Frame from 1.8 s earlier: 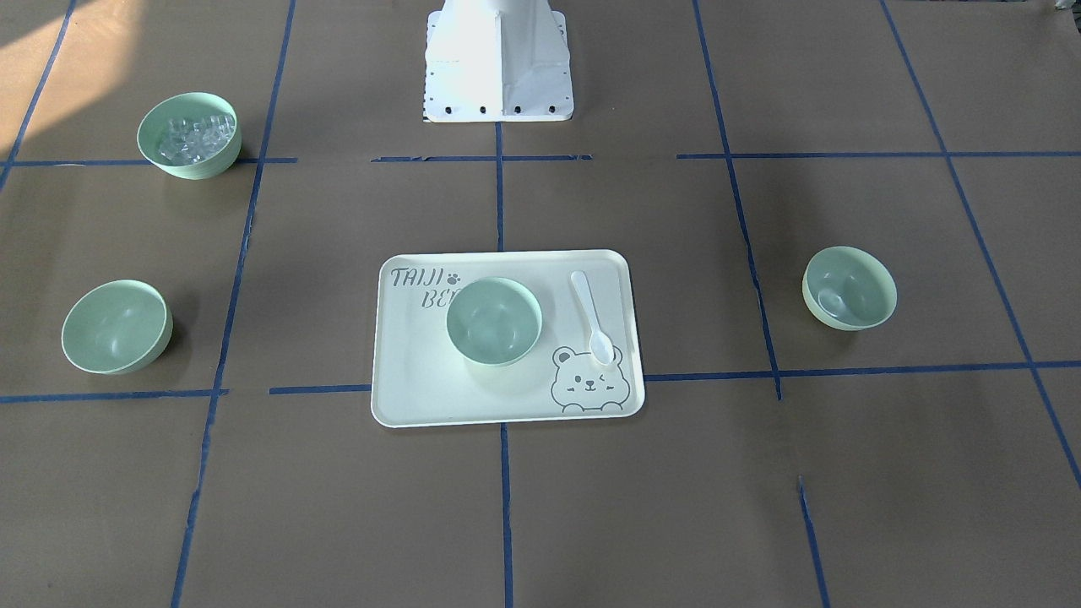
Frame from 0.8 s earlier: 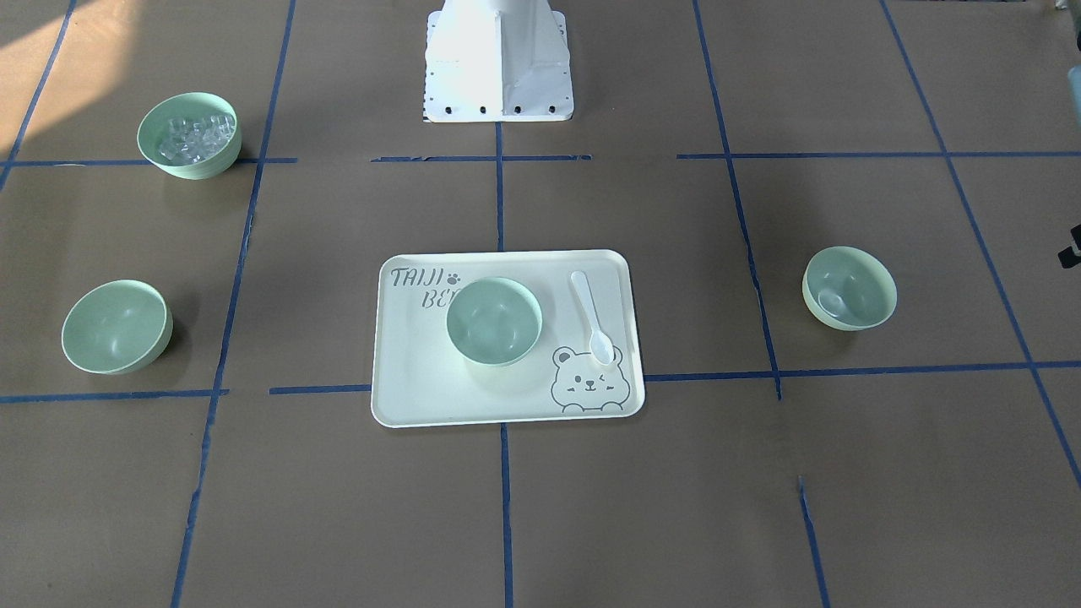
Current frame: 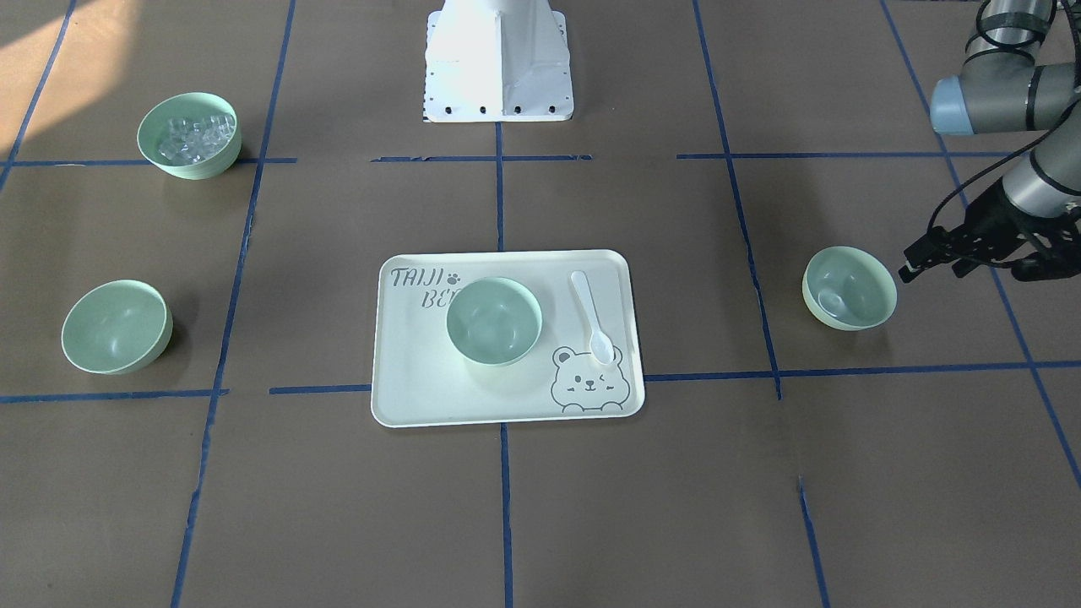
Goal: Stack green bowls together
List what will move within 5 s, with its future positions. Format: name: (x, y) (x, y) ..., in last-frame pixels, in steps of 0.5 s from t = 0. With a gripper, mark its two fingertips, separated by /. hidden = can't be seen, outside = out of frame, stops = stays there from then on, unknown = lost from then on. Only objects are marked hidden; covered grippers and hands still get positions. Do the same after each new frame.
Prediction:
green bowl: (848, 289) (851, 284) (854, 279) (858, 275) (863, 275) (869, 275) (853, 291) (736, 297) (647, 300) (571, 301) (510, 303)
green bowl: (117, 328) (117, 328) (117, 328) (117, 328) (117, 328) (117, 328) (117, 328) (117, 326) (108, 328) (96, 332) (86, 334)
robot's left gripper: (955, 274)/(905, 277) (904, 278)/(857, 284) (879, 282)/(869, 283) (897, 267)/(895, 267) (906, 257)/(904, 257) (902, 263)/(900, 264) (884, 275)/(882, 276) (772, 280)/(770, 281) (649, 277)/(647, 278) (574, 281)/(572, 282) (545, 282)/(543, 283)
robot's right gripper: outside outside outside outside outside (58, 326)/outside (92, 327)/(34, 332) (92, 330)/(63, 333) (85, 332)/(82, 333) (64, 340)/(61, 340) (53, 343)/(51, 344)

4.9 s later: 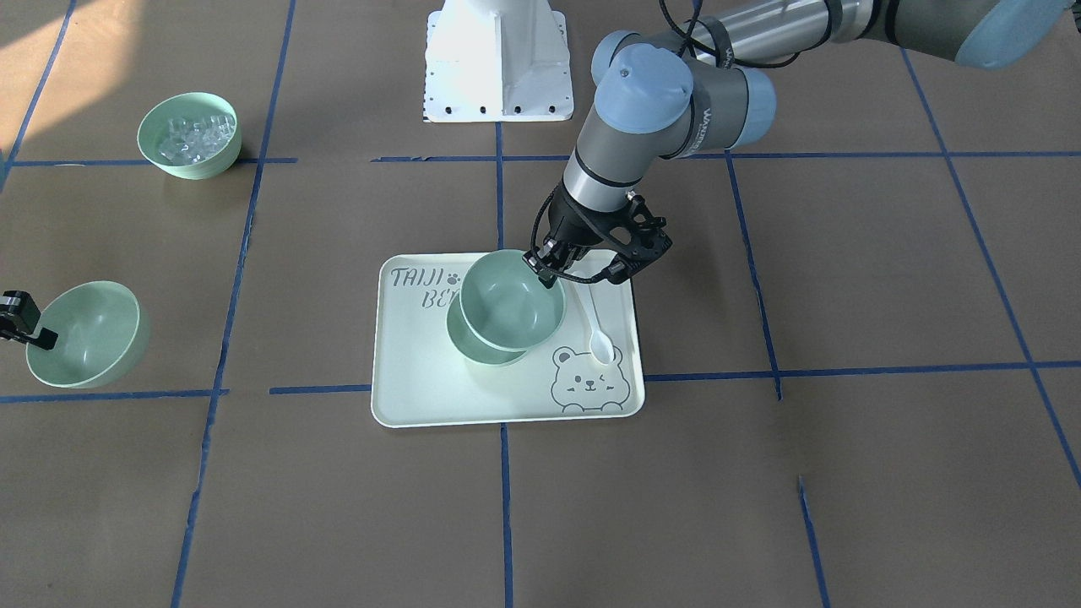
green bowl: (512, 302) (505, 307) (498, 311) stops
green bowl: (86, 334) (87, 333) (87, 332) (114, 329) (207, 322) (307, 311) (417, 293) (478, 288) (484, 297) (490, 307) (492, 309)
robot's left gripper: (549, 281)/(547, 283) (537, 280)/(534, 281) (531, 282)/(529, 283) (543, 287)/(524, 297) (581, 289)/(532, 314) (669, 278)/(611, 298) (769, 279)/(706, 293) (881, 295)/(811, 306) (953, 298)/(879, 307) (969, 298)/(895, 306) (994, 297)/(918, 306)
robot's right gripper: (54, 343)/(51, 344) (50, 342)/(47, 343) (49, 343)/(46, 343) (59, 339)/(56, 340) (125, 336)/(122, 336) (290, 319)/(288, 319) (410, 298)/(407, 298) (439, 294)/(436, 294) (449, 302)/(446, 302) (466, 302)/(428, 305) (427, 305)/(362, 306)

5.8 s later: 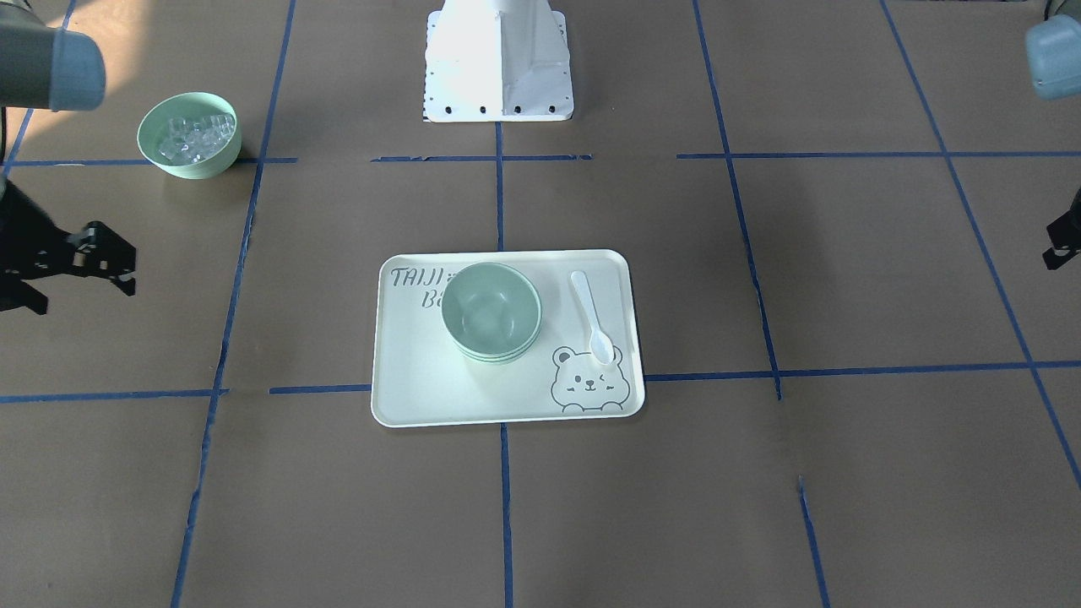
robot's left gripper: outside/(1051, 263) outside outside outside outside outside outside stops
robot's right gripper: (130, 290)/(50, 307) outside outside outside outside outside outside stops

